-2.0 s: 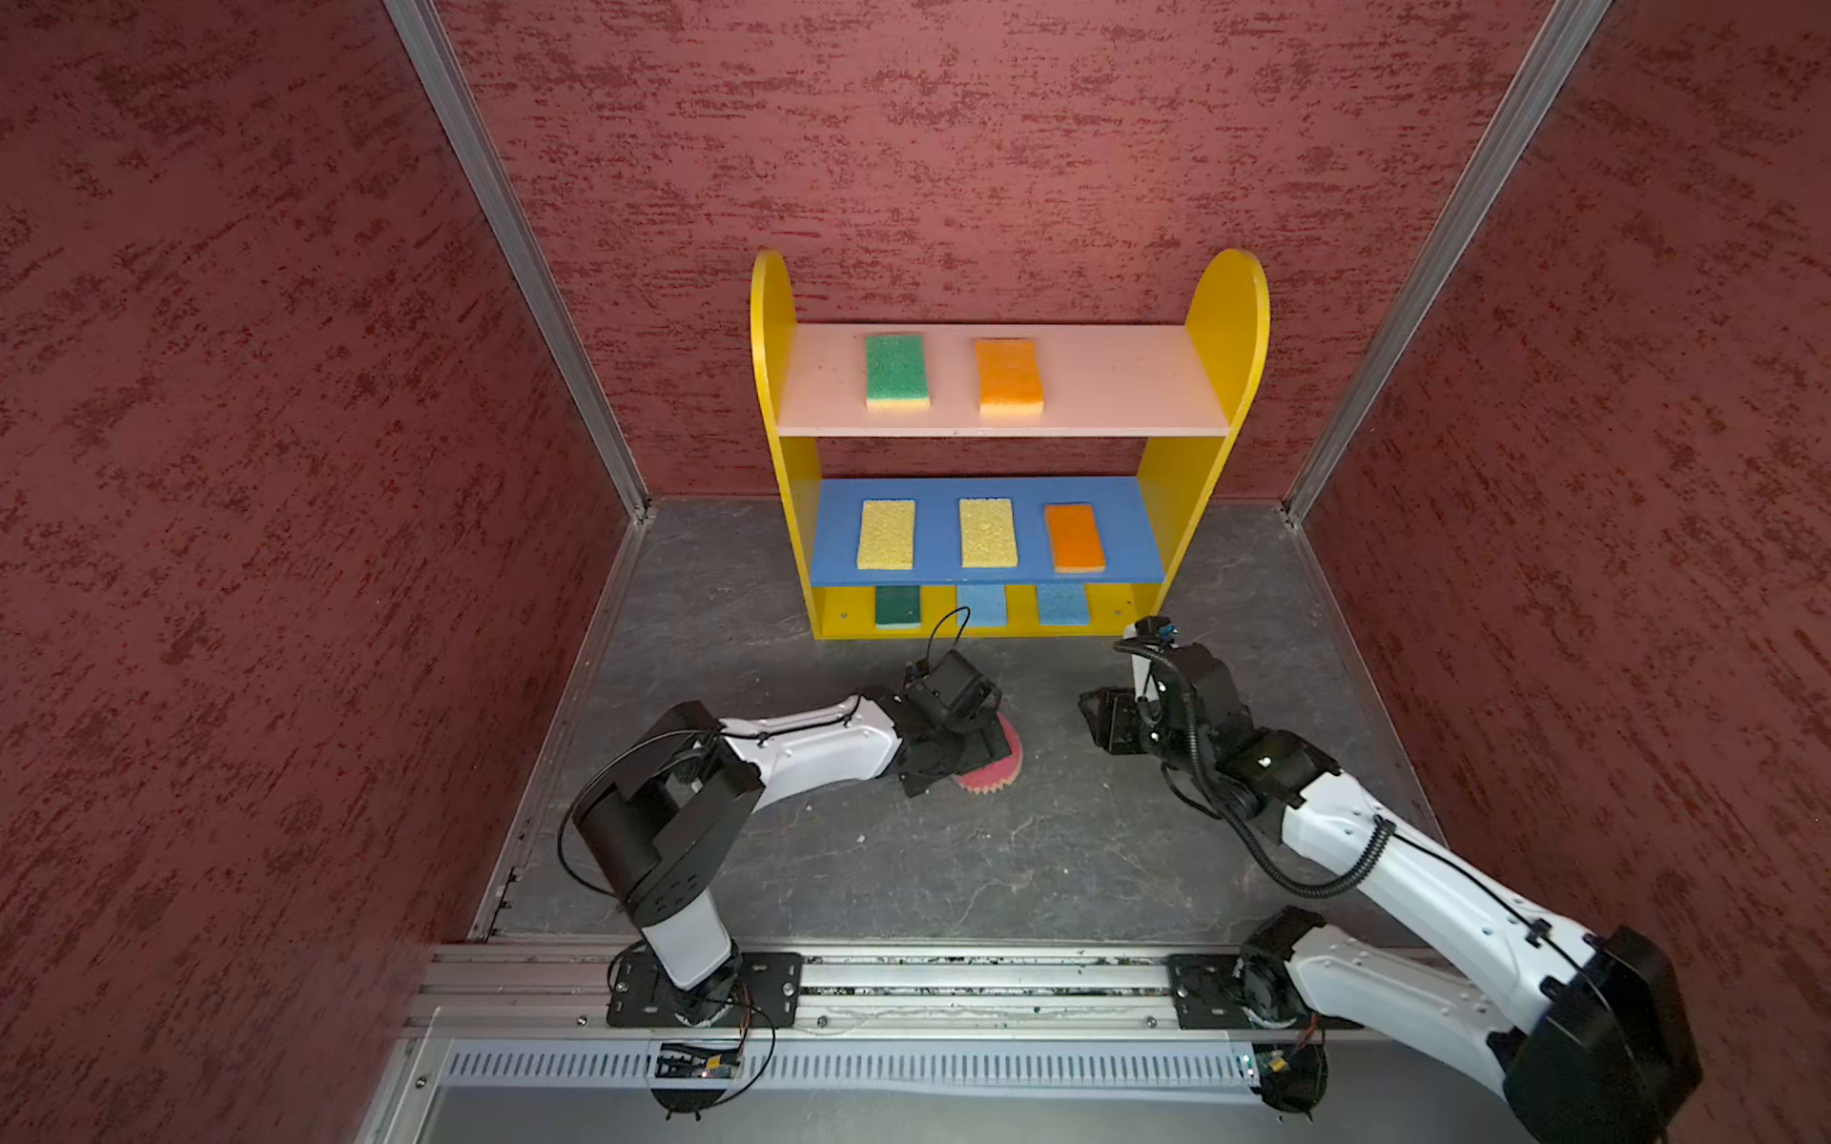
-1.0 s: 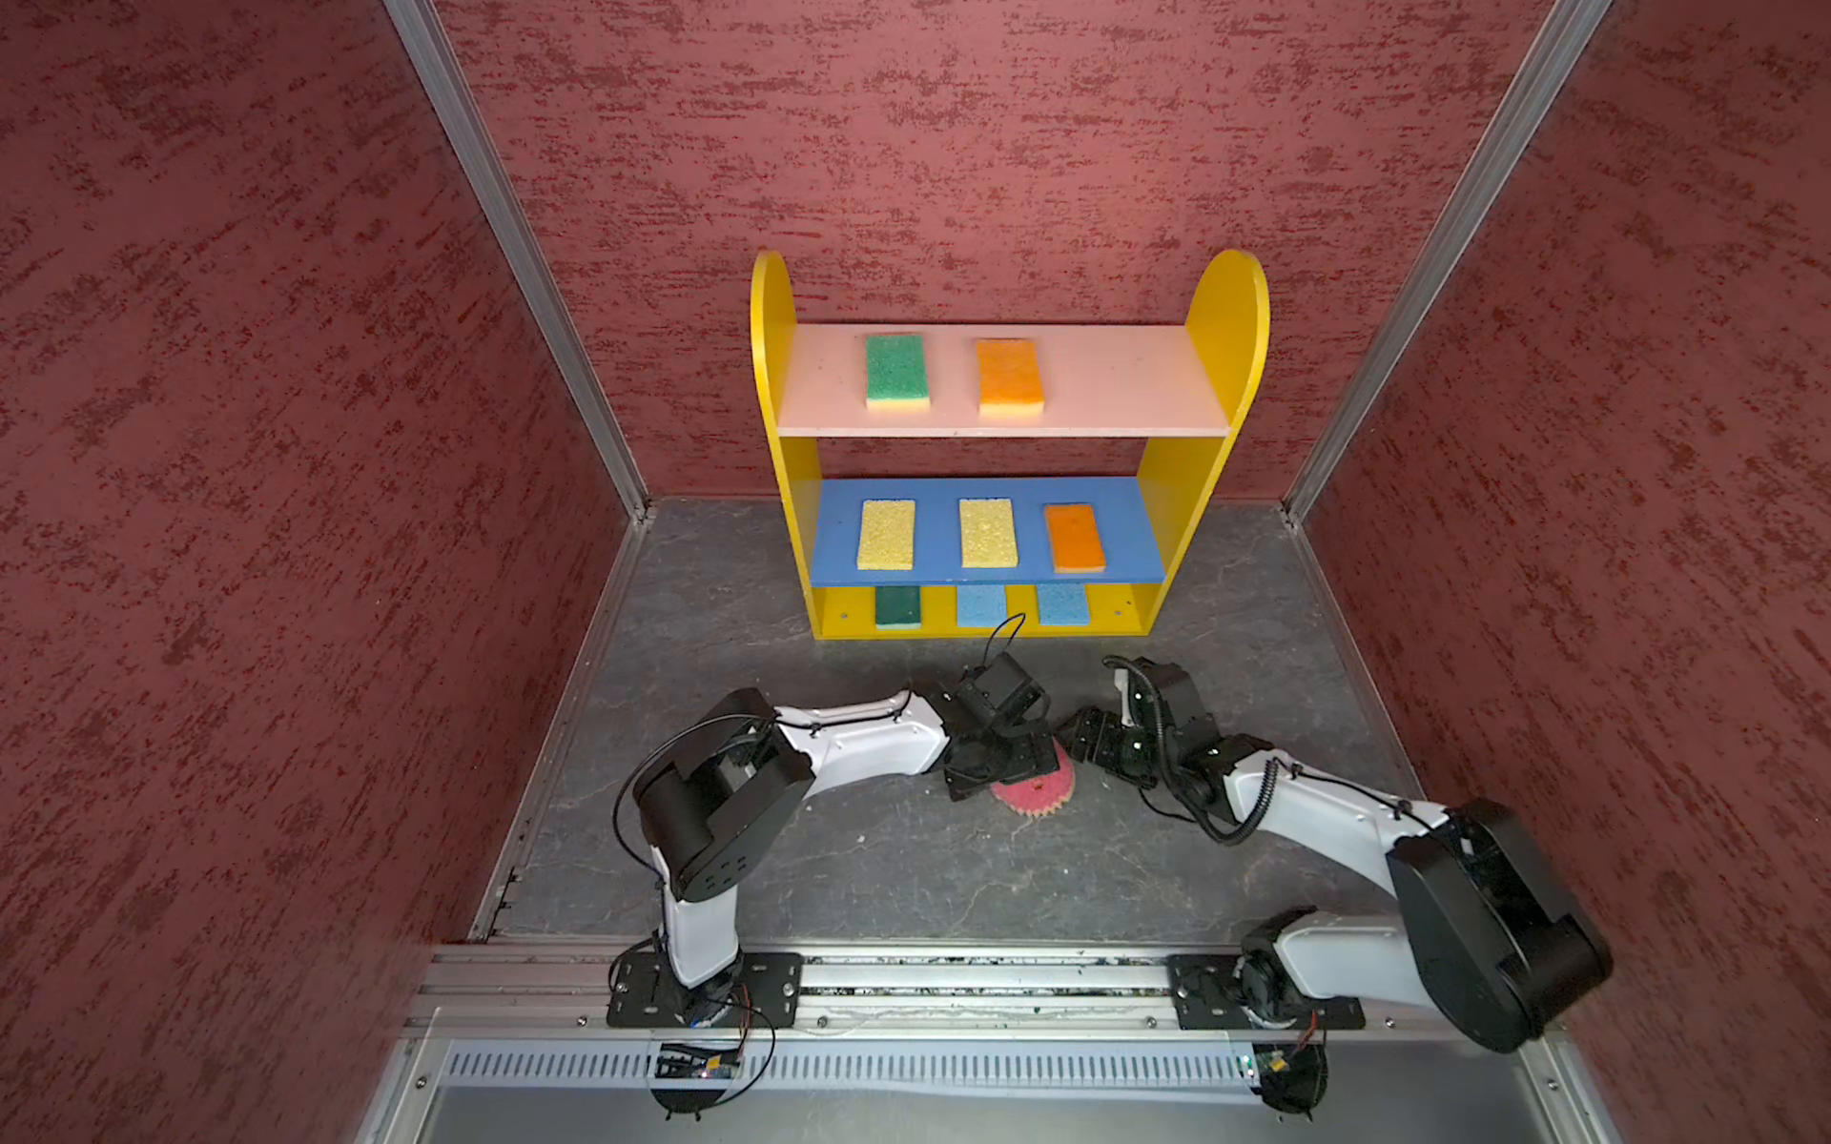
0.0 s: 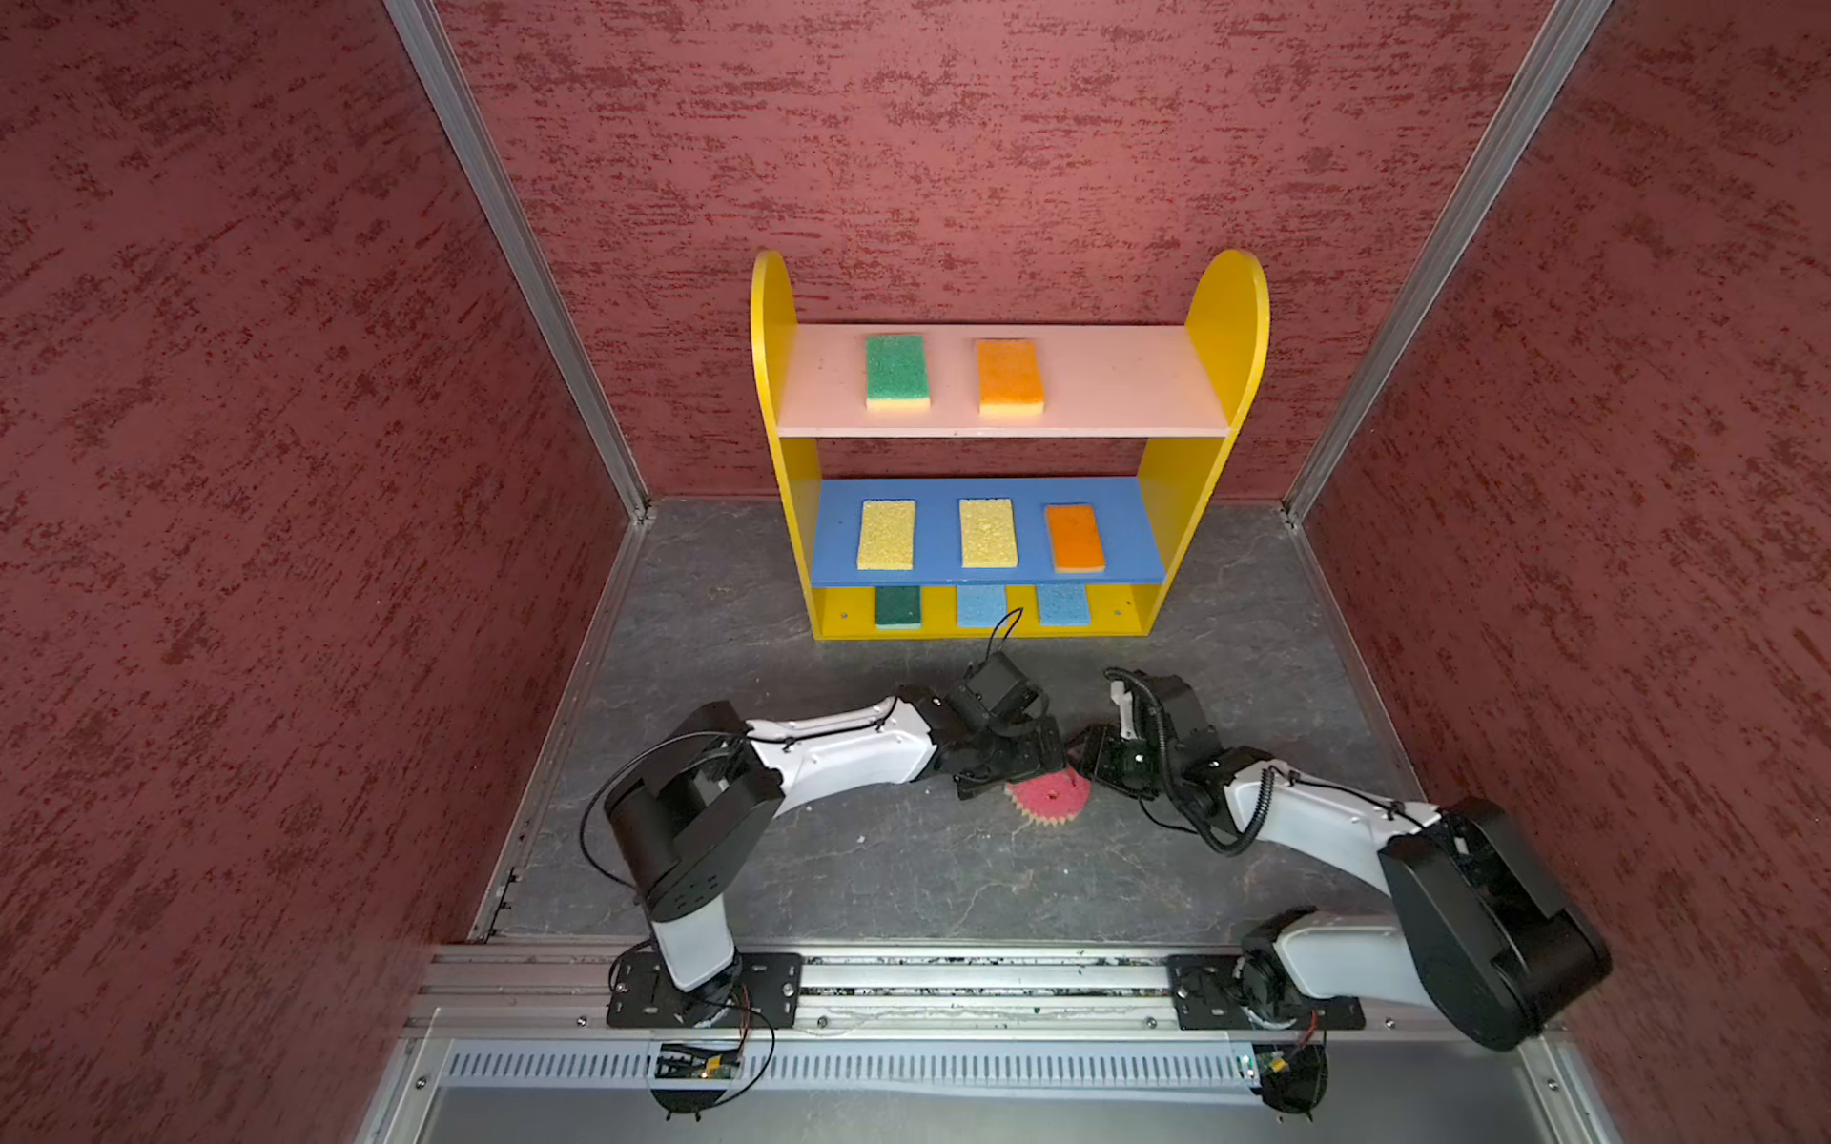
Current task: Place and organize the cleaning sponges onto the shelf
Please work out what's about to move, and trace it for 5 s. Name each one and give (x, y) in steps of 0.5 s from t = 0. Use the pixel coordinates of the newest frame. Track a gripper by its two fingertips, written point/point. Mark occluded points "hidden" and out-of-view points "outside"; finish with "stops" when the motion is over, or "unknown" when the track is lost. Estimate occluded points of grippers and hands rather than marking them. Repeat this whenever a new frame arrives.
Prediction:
round pink smiley sponge: (1047, 786) (1047, 777) (1061, 707) (1089, 578) (1111, 451) (1125, 395) (1126, 383) (1120, 379) stops
robot's left gripper: (999, 777)/(1065, 756) (909, 720)/(967, 683) (791, 703)/(843, 655) (755, 723)/(805, 669) (738, 736)/(787, 681) stops
robot's right gripper: (1059, 754)/(1081, 764) (1069, 756)/(1073, 757) (1086, 702)/(1087, 702) (1133, 547)/(1133, 547) (1160, 414)/(1160, 414) (1184, 375)/(1184, 375) (1172, 365)/(1172, 365) stops

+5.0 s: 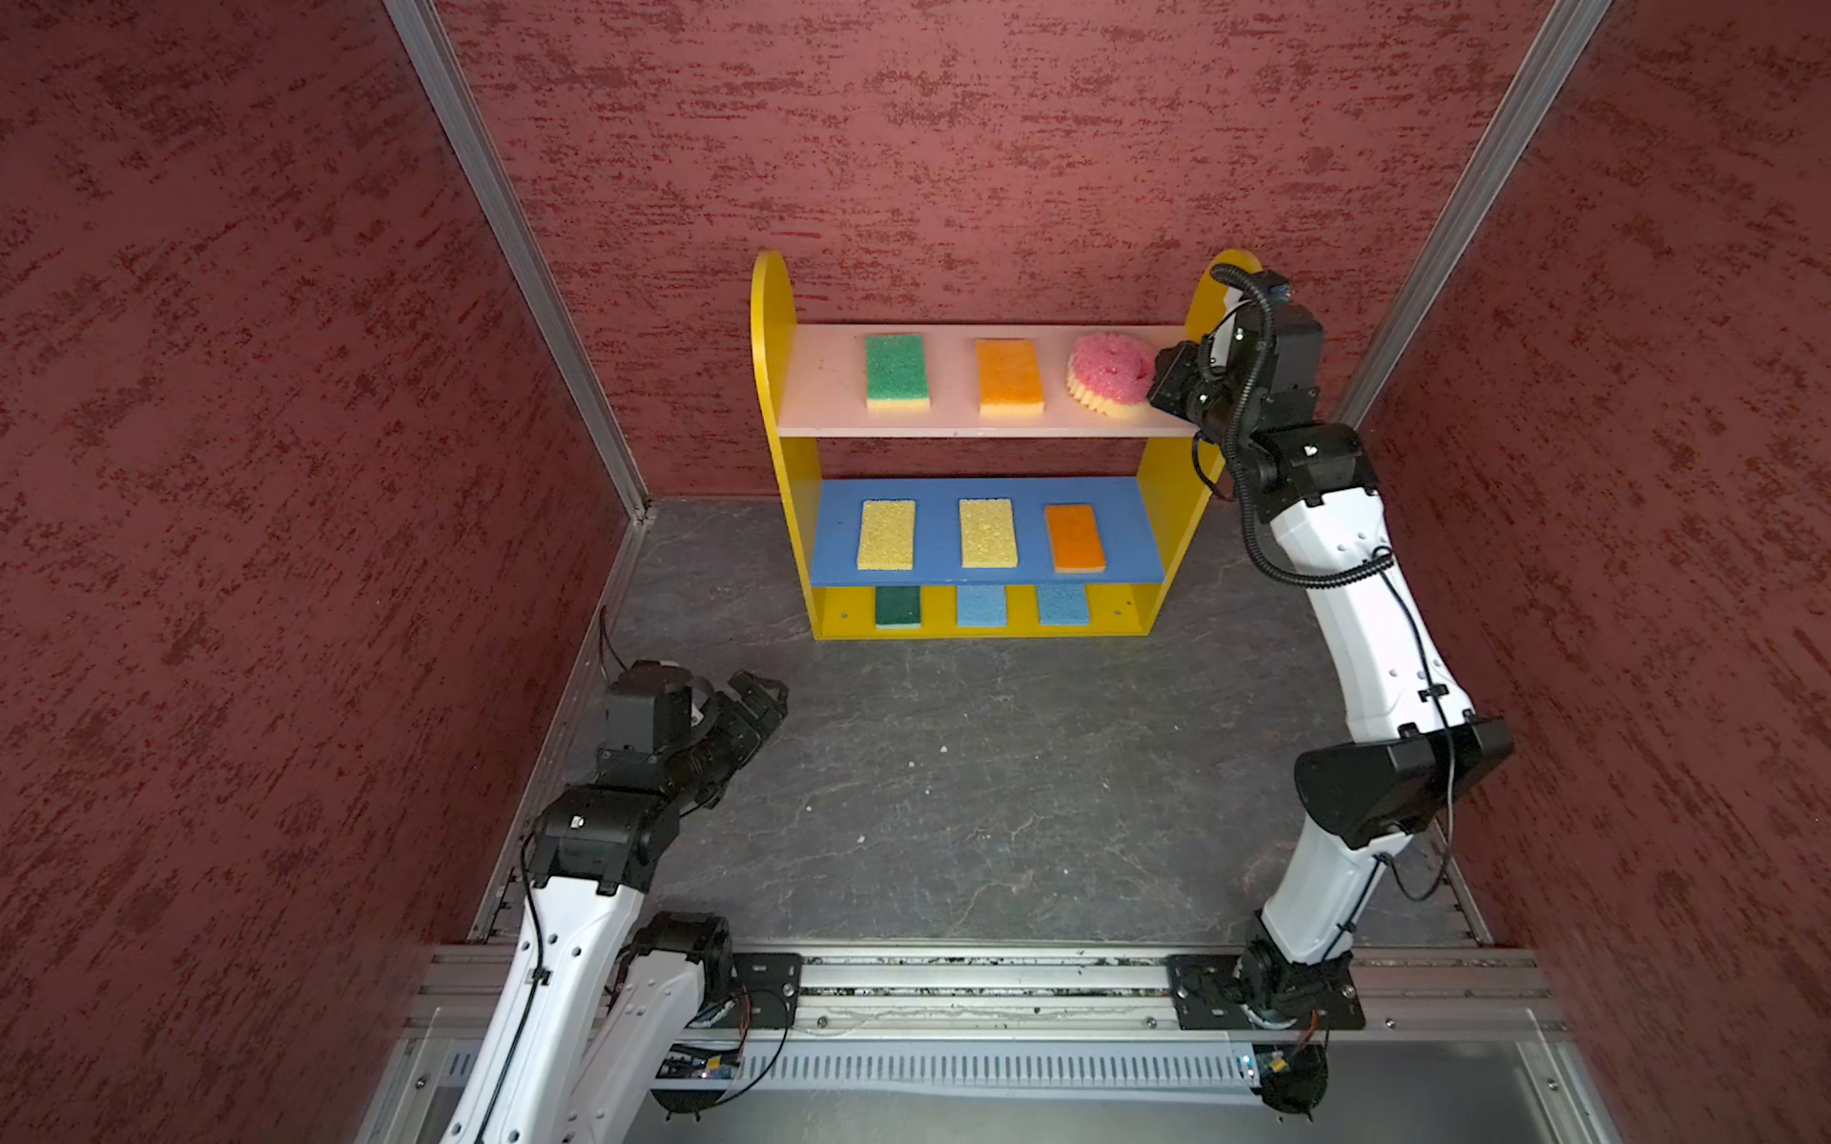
robot's left gripper: (737, 747)/(783, 688) (737, 748)/(783, 688) (741, 747)/(785, 688) (740, 747)/(785, 688) (741, 747)/(785, 688) (741, 747)/(785, 688) (730, 751)/(776, 692) (697, 742)/(748, 682) (664, 739)/(721, 682) (626, 744)/(683, 693) (644, 745)/(705, 699)
robot's right gripper: (1167, 355)/(1179, 360) (1181, 324)/(1203, 334) (1127, 339)/(1127, 339) (1080, 358)/(1080, 358) (1084, 371)/(1084, 371) (1089, 371)/(1089, 371) (1164, 341)/(1164, 341) (1230, 404)/(1230, 404) (1205, 493)/(1240, 499) (1195, 567)/(1275, 579) (1196, 620)/(1274, 631)

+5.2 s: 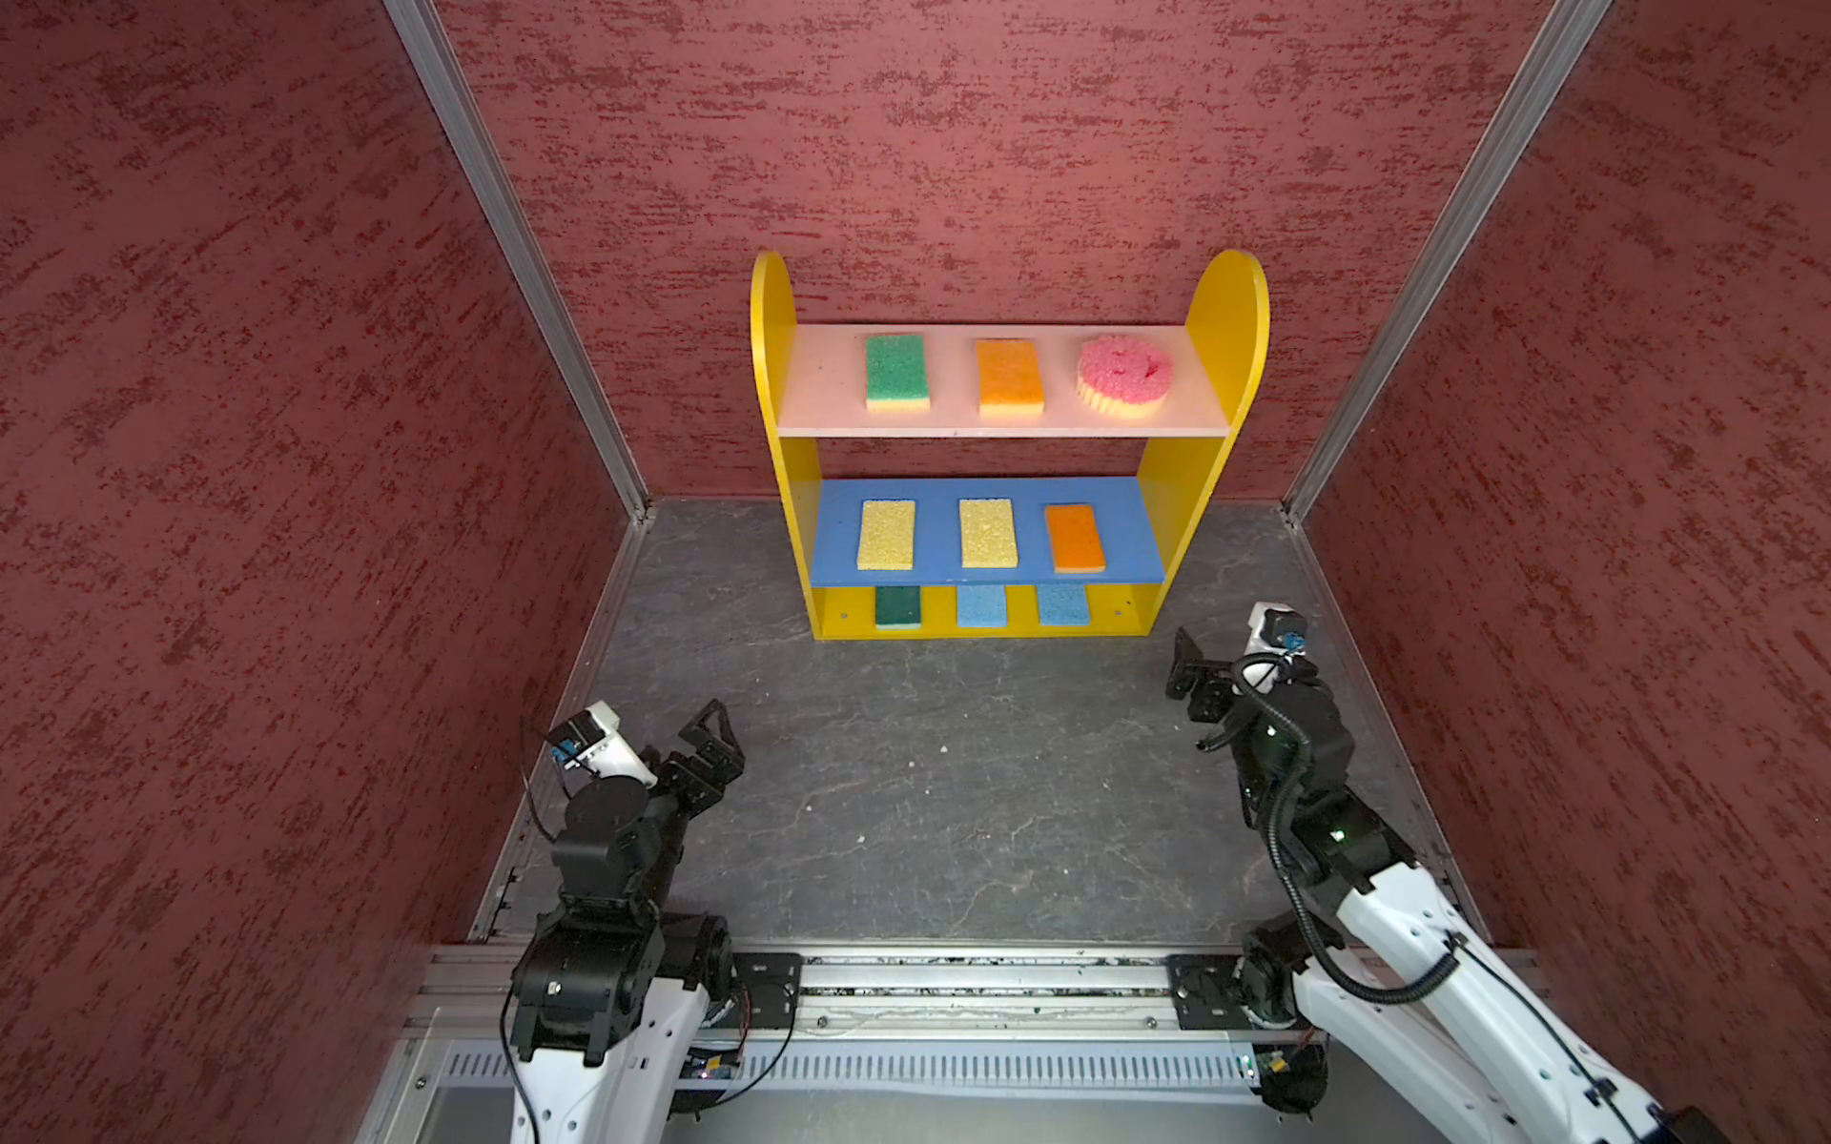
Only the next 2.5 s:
robot's left gripper: (657, 747)/(719, 704) (679, 738)/(747, 705) (667, 711)/(743, 689) (683, 688)/(754, 672) (711, 636)/(778, 629) (709, 635)/(776, 629)
robot's right gripper: (1179, 633)/(1257, 639) (1162, 680)/(1237, 680) (1191, 674)/(1265, 686) (1199, 636)/(1269, 652) (1216, 650)/(1282, 668) (1208, 635)/(1273, 649)

